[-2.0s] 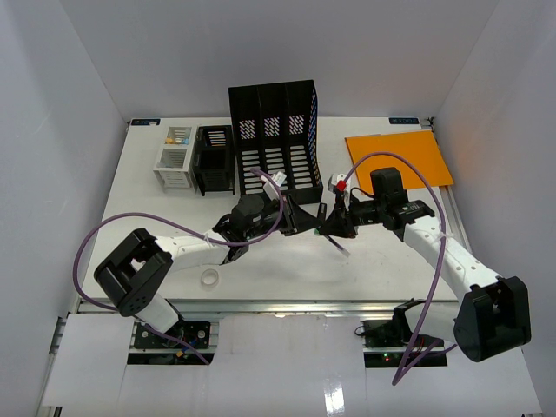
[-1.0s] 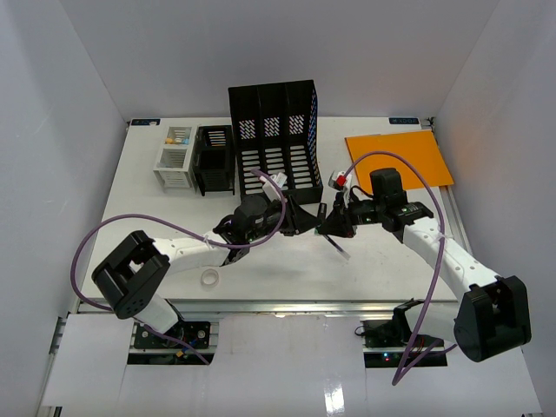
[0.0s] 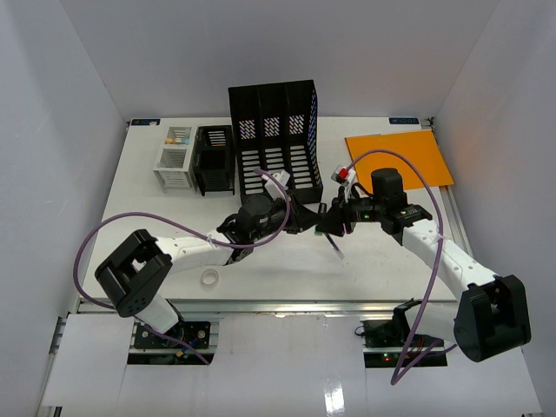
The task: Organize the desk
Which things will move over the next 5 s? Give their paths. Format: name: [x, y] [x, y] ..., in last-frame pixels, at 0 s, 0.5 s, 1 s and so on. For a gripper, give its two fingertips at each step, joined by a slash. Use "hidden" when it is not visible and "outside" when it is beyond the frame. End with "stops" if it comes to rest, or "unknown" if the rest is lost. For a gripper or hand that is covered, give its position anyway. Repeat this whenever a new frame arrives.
thin dark pen: [328, 237] [297, 223] [228, 183] [163, 146] [169, 157] [174, 159] stops
green-capped black highlighter: [321, 218] [321, 218] [321, 218] [321, 218] [321, 218] [321, 218] [321, 218] [325, 216] [329, 220] [320, 228] [315, 231]
robot's left gripper: [320, 217]/[322, 217] [299, 207]/[301, 207] [178, 144]/[181, 143] [148, 123]/[150, 122] [156, 141]/[166, 137] [154, 149]/[181, 141] [195, 216]/[211, 208] [211, 226]/[220, 217] [249, 235]/[257, 227] [289, 225]/[297, 217] [305, 218]/[311, 212]
robot's right gripper: [315, 228]/[319, 221] [326, 237]/[329, 212] [351, 231]/[356, 204] [356, 231]/[362, 203] [356, 231]/[362, 205] [331, 228]/[344, 211] [315, 223]/[336, 211] [322, 221]/[330, 217] [327, 226]/[334, 222] [318, 235]/[322, 230] [313, 235]/[317, 229]

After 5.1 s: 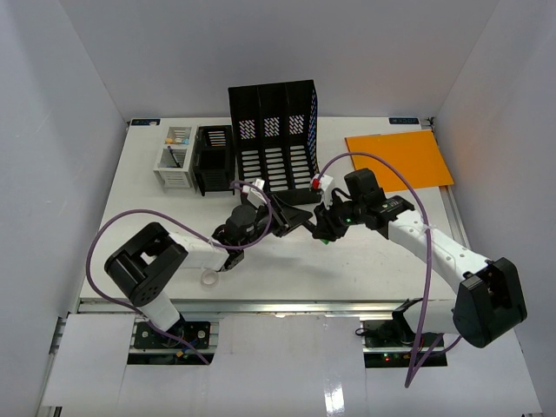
green-capped black highlighter: [314, 231] [312, 228] [255, 182] [204, 139] [208, 126] hidden hidden hidden hidden hidden hidden
blue-capped black highlighter: hidden hidden [278, 215] [278, 215] [278, 215] [278, 215] [278, 215] [278, 215] [278, 216] [275, 222] [275, 234]
robot's left gripper: [307, 217]/[311, 213] [308, 218]/[310, 216] [230, 150]/[233, 149] [196, 123]/[199, 122] [200, 107]/[203, 106] [198, 128]/[215, 122] [200, 160]/[221, 157] [204, 216]/[221, 216] [208, 226]/[223, 222] [215, 234]/[226, 225] [231, 250]/[240, 235]
robot's right gripper: [313, 235]/[317, 229] [308, 241]/[320, 221] [334, 234]/[342, 209] [343, 236]/[350, 210] [343, 235]/[351, 210] [342, 247]/[345, 218] [318, 266]/[313, 237] [288, 229]/[287, 205] [285, 228]/[285, 208] [285, 228]/[284, 219] [284, 239]/[284, 232]

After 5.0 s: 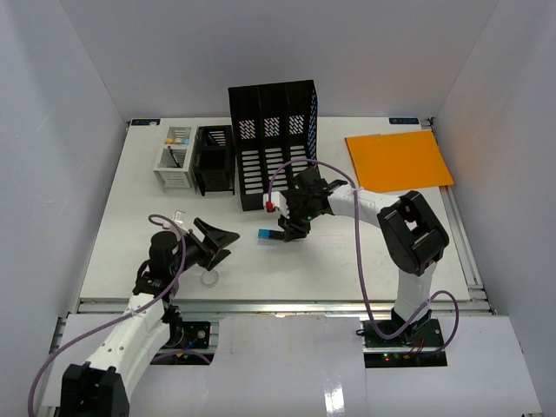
blue-capped black highlighter: [275, 235] [264, 230] [259, 222] [244, 195] [202, 134] [208, 132] [210, 139] stops
robot's left gripper: [230, 250]/[238, 235] [252, 240]/[262, 226] [262, 226]/[264, 223] [233, 183]/[238, 181] [194, 125]/[198, 123] [201, 117]/[206, 116] [201, 128]/[216, 123] [188, 153]/[210, 144] [189, 258]/[209, 238] [194, 285]/[216, 265] [197, 292]/[222, 277]
robot's right gripper: [285, 239]/[285, 232] [274, 236]/[274, 230] [273, 236]/[272, 230] [294, 237]/[293, 219] [331, 236]/[333, 215] [333, 237]/[334, 216] [334, 239]/[335, 219] [339, 241]/[342, 221] [342, 241]/[346, 222] stops

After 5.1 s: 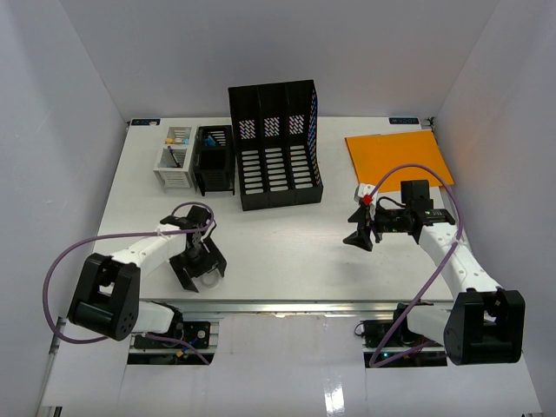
clear tape roll: [209, 278] [211, 276] hidden hidden [213, 159] [214, 170] [214, 171] hidden hidden hidden hidden
robot's left gripper: [197, 290]/[221, 275] [204, 281]/[219, 273] [200, 194]/[217, 189] [201, 143]/[216, 139] [203, 152]/[218, 148] [197, 149]/[223, 142] [201, 181]/[226, 178] [216, 226]/[234, 227] [220, 237]/[236, 236] [222, 241]/[237, 240] [224, 243]/[238, 242]
robot's right gripper: [343, 240]/[348, 220] [343, 240]/[348, 220] [343, 240]/[348, 220] [344, 240]/[349, 220] [344, 240]/[349, 220] [346, 238]/[351, 220] [353, 209]/[374, 196] [343, 151]/[367, 142] [352, 157]/[371, 149] [356, 159]/[371, 151] [360, 160]/[368, 156]

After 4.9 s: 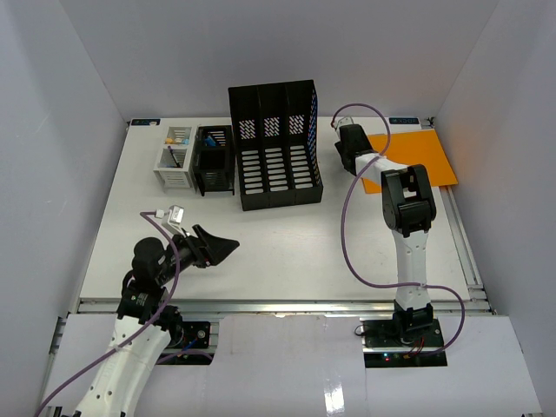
orange folder: [402, 161] [404, 161] [405, 163] [406, 171] [403, 188] [399, 208] [395, 217] [392, 225] [396, 235] [373, 235] [323, 235]
robot's left gripper: [223, 242]/[237, 241] [227, 248]/[240, 246] [230, 247]/[241, 245] [237, 246]/[245, 243] [269, 253]/[279, 248] [319, 229]/[332, 223] [341, 211]/[356, 203] [348, 213]/[360, 205] [362, 215]/[362, 215] [341, 221]/[341, 221] [283, 243]/[283, 243]
robot's right gripper: [358, 160]/[371, 154] [361, 162]/[366, 159] [365, 160]/[366, 160] [369, 171]/[369, 171] [376, 194]/[376, 194] [377, 221]/[377, 221] [374, 230]/[374, 230] [372, 234]/[373, 233] [365, 245]/[375, 230] [366, 219]/[383, 190] [354, 211]/[363, 179]

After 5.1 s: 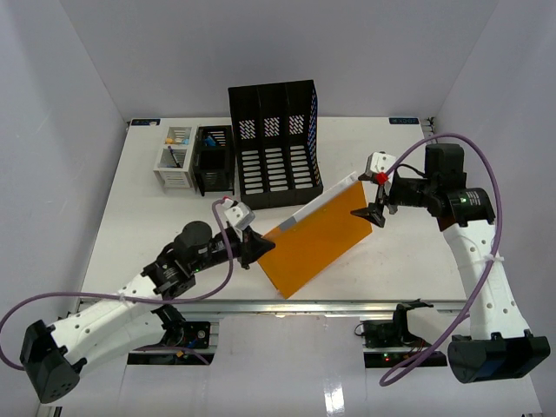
orange folder: [316, 235] [311, 235] [310, 235] [307, 224] [303, 212] [315, 177] [336, 133] [343, 122] [345, 124] [345, 127] [341, 133]
robot's left gripper: [275, 243]/[275, 243] [259, 251]/[259, 251] [262, 255]/[262, 255] [257, 247]/[257, 247] [249, 227]/[260, 241] [196, 204]/[221, 220] [187, 220]/[213, 233] stops
robot's right gripper: [350, 211]/[357, 179] [346, 211]/[351, 178] [339, 221]/[335, 188] [340, 222]/[336, 200] [338, 206]/[338, 205] [348, 160]/[349, 160] [367, 129]/[368, 129] [360, 133]/[361, 133] [365, 136]/[365, 136] [364, 136]/[365, 135] [356, 140]/[356, 140]

